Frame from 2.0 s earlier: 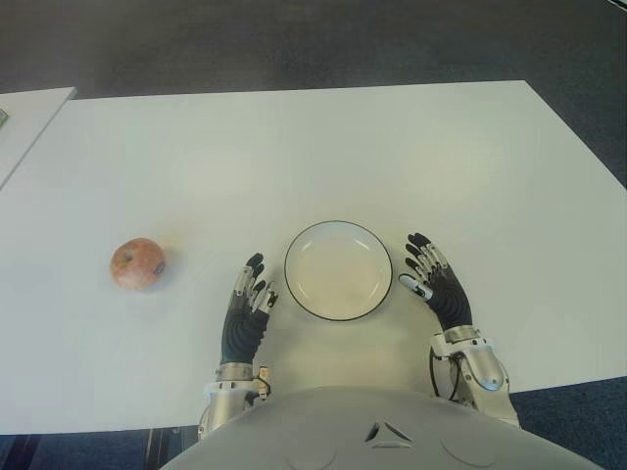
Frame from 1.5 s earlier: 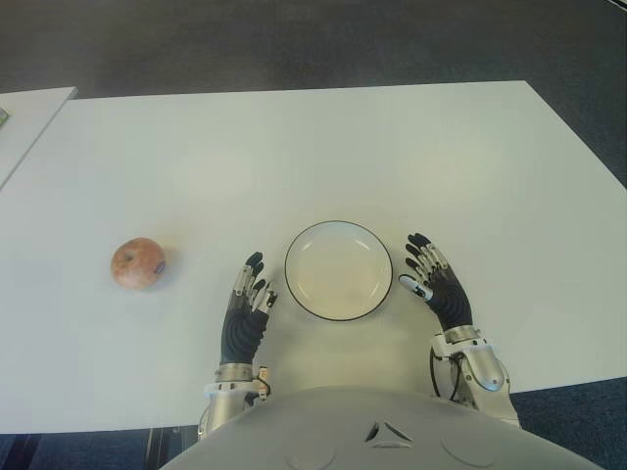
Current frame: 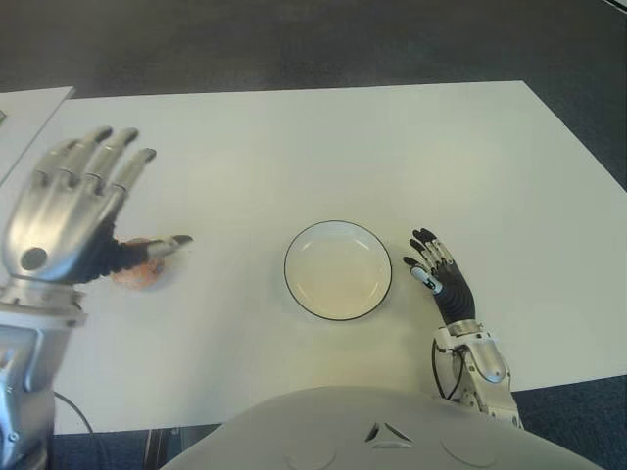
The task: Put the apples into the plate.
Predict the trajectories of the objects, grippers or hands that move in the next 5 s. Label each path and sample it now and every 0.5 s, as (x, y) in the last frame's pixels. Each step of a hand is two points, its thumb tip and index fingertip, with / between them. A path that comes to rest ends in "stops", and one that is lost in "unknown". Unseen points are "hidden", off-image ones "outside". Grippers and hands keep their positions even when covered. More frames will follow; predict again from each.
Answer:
red apple: (139, 262) (139, 262) (139, 262) (139, 262) (139, 262) (139, 262) (139, 262) (139, 259) (139, 255) (140, 252) (143, 249)
left robot hand: (191, 239)/(154, 153) (172, 253)/(143, 179) (150, 265)/(127, 197) (143, 275)/(124, 211) (144, 281)/(129, 220) (149, 284)/(136, 225) (154, 281)/(140, 226) (157, 279)/(141, 225) (159, 276)/(142, 223) (162, 273)/(144, 220) (167, 270)/(147, 218)
right robot hand: (404, 258)/(413, 231) (407, 256)/(417, 230) (411, 256)/(421, 231) (414, 255)/(423, 231) (416, 253)/(424, 230) (418, 251)/(426, 228) (420, 250)/(427, 227) (421, 250)/(428, 228) (423, 252)/(431, 229) (426, 255)/(434, 231) (432, 257)/(440, 233)

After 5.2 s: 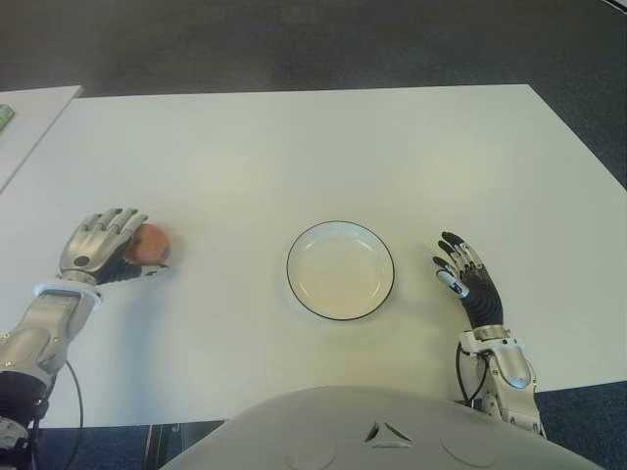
red apple: (144, 248) (146, 241) (146, 237) (145, 233) (145, 229) (144, 230) (148, 233) (158, 231) (169, 220) (180, 211) (189, 209)
left robot hand: (169, 268)/(148, 217) (173, 259)/(147, 211) (173, 255)/(145, 207) (173, 250)/(143, 204) (173, 246)/(141, 201) (172, 246)/(139, 201) (175, 250)/(143, 205) (185, 249)/(153, 204) (196, 241)/(165, 192) (206, 235)/(177, 183) (213, 234)/(187, 179)
right robot hand: (434, 258)/(443, 234) (435, 258)/(444, 232) (437, 256)/(445, 231) (438, 255)/(447, 231) (440, 254)/(449, 230) (440, 252)/(448, 229) (440, 251)/(449, 228) (441, 250)/(450, 227) stops

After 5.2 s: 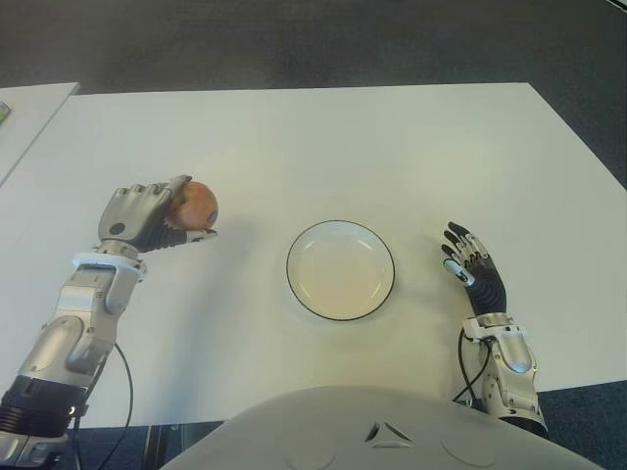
red apple: (192, 208) (265, 204) (293, 198) (311, 207) (329, 215) (344, 224) (343, 234) (343, 243) (342, 251) (342, 254) (344, 271)
left robot hand: (217, 233)/(191, 177) (285, 235)/(269, 172) (310, 230)/(298, 165) (327, 238)/(316, 176) (344, 246)/(334, 187) (357, 254)/(348, 198) (357, 264)/(347, 208) (356, 273)/(346, 217) (355, 281)/(346, 225) (357, 285)/(345, 227) (363, 276)/(350, 212)
right robot hand: (442, 246)/(450, 223) (441, 245)/(448, 222) (441, 246)/(449, 223) (439, 246)/(447, 223) (437, 246)/(445, 223) (435, 246)/(443, 223) (434, 245)/(441, 222) (433, 245)/(440, 222) (431, 243)/(438, 220) (428, 242)/(435, 219) (426, 241)/(432, 218)

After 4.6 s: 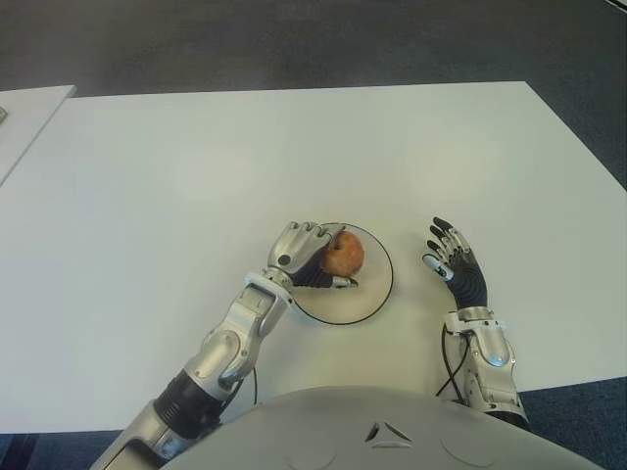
red apple: (342, 255) (345, 275) (349, 279) (354, 284) (359, 288) (364, 279) (363, 273) (357, 273) (360, 272) stops
left robot hand: (358, 285)/(345, 227) (364, 273)/(351, 208) (347, 256)/(325, 196) (329, 238)/(299, 185) (312, 220)/(273, 174) (273, 235)/(249, 200) (266, 251)/(249, 223) (283, 272)/(265, 246) (280, 275)/(263, 252) stops
right robot hand: (427, 242)/(434, 218) (425, 241)/(432, 217) (422, 242)/(428, 218) (418, 242)/(425, 219) (414, 243)/(421, 220) (406, 247)/(414, 225) (400, 250)/(407, 227) (400, 257)/(406, 234) (397, 260)/(405, 237) stops

